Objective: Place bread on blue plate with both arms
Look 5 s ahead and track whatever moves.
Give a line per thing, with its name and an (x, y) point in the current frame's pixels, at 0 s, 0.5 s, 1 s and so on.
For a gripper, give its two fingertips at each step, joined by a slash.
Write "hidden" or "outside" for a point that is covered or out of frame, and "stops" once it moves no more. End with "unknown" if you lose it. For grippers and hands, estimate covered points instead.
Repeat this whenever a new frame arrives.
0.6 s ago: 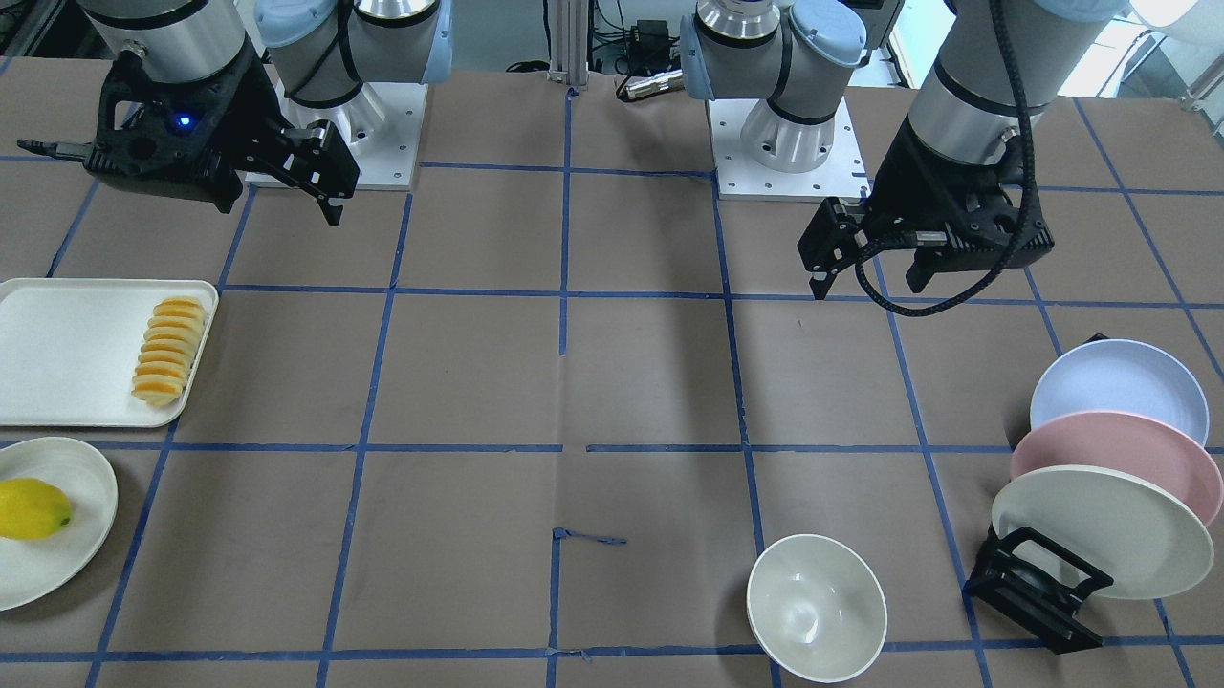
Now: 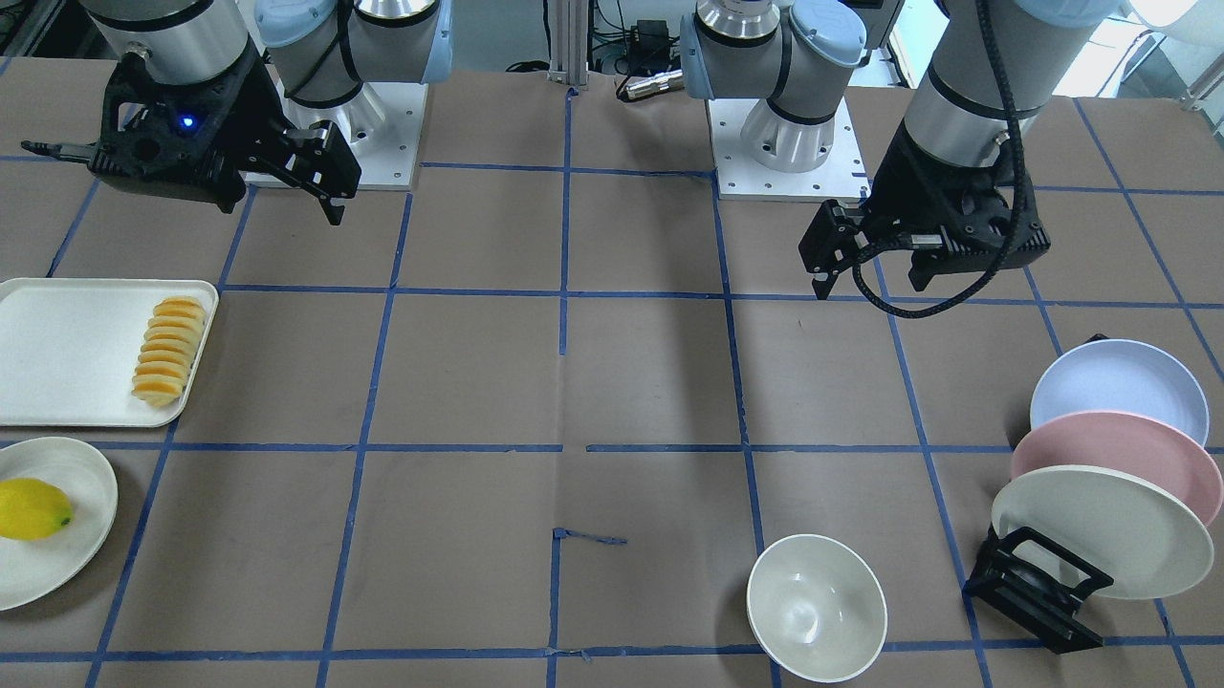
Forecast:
ridged bread loaf: (168, 350) (168, 350) (168, 350) (168, 350) (168, 350) (168, 350) (142, 338) (116, 327) (89, 316) (161, 308) (238, 301)
blue plate: (1119, 401) (1119, 401) (1119, 401) (1119, 401) (1119, 401) (1119, 401) (1107, 384) (1095, 366) (1083, 349) (930, 367) (769, 388)
robot's left gripper: (909, 286)/(821, 294) (912, 286)/(824, 294) (995, 274)/(916, 295) (1133, 258)/(1083, 298) (1211, 279)/(1174, 325) (1192, 319)/(1158, 367) (1172, 333)/(1142, 376) (1155, 353)/(1154, 355) (1149, 314)/(1149, 314) (1047, 304)/(1047, 304) (842, 356)/(842, 356)
robot's right gripper: (339, 223)/(241, 213) (318, 236)/(222, 226) (216, 275)/(126, 267) (171, 319)/(90, 316) (181, 350)/(107, 348) (189, 358)/(122, 357) (190, 357)/(142, 358) (157, 355)/(147, 355) (98, 331)/(87, 331) (156, 315)/(146, 314) (230, 308)/(221, 307)

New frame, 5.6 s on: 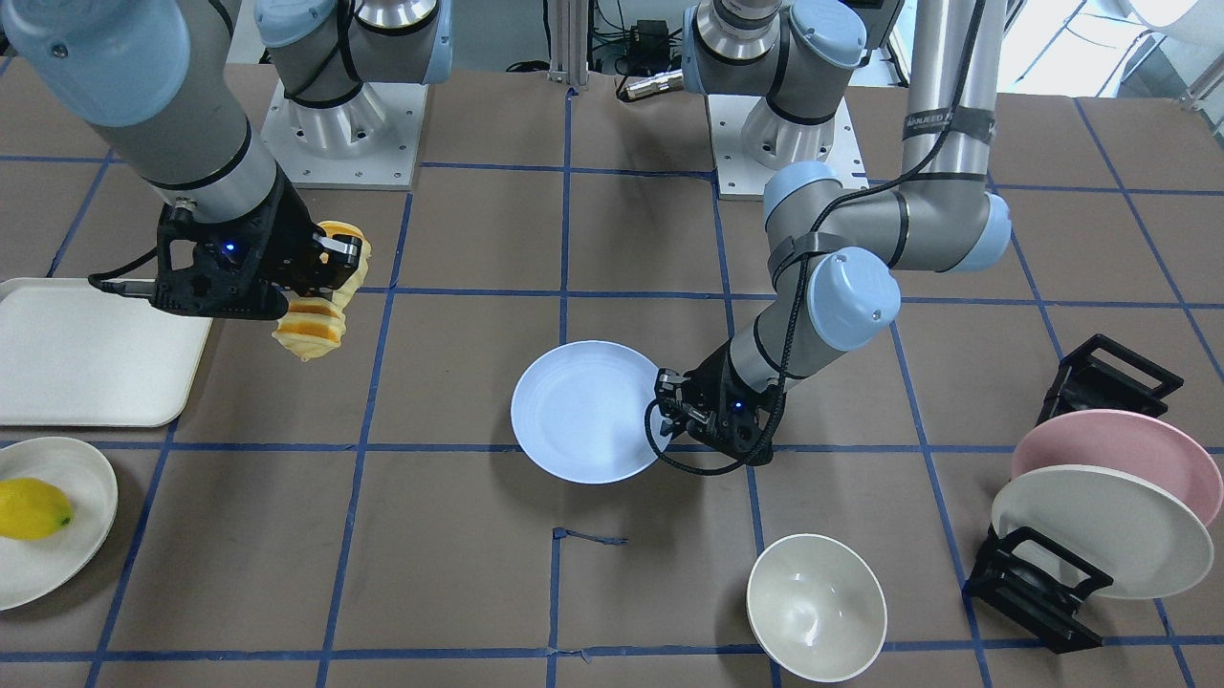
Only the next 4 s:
ridged bread loaf: (323, 292) (402, 328) (478, 369) (554, 412) (563, 420) stops
blue plate: (591, 411) (570, 418) stops
robot's left gripper: (668, 430)/(668, 430) (634, 439)/(634, 439) (687, 471)/(651, 454) (800, 446)/(727, 423) (848, 316)/(764, 301) (854, 260)/(767, 246) stops
robot's right gripper: (329, 301)/(320, 301) (407, 325)/(399, 325) (492, 377)/(484, 377) (557, 402)/(550, 402) (578, 416)/(547, 415) (576, 399)/(505, 396) (436, 334)/(351, 328) (375, 252)/(286, 243) (373, 245)/(285, 235)

